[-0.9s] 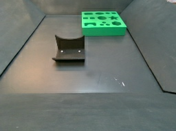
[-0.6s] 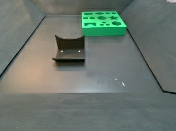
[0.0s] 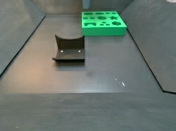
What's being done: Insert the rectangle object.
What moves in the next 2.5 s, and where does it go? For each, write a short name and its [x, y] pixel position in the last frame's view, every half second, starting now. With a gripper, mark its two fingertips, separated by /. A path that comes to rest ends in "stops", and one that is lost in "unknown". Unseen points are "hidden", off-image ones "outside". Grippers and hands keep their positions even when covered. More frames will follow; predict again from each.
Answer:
blue rectangular block: [86, 2] [87, 1] [88, 3] [88, 4] [88, 5] [89, 7]
robot gripper: outside outside [89, 1]/[89, 0] [88, 3]/[88, 2] [88, 6]/[87, 5] [87, 8]/[87, 7]

